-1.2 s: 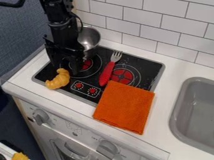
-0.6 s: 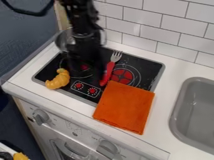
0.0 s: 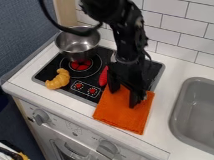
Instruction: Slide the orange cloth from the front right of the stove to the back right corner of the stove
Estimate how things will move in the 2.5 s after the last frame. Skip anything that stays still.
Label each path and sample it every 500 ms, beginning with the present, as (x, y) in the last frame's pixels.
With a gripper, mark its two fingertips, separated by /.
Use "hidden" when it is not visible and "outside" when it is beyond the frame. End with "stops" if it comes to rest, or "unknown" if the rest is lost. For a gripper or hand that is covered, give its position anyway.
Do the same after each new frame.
orange cloth: (124, 107) (125, 105) (137, 87) (142, 81) (146, 76) (150, 71)
black robot gripper: (113, 92)/(132, 107) (115, 96)/(134, 110) (130, 78)/(149, 90) (135, 70)/(155, 81) (140, 62)/(160, 72) (144, 55)/(164, 64)

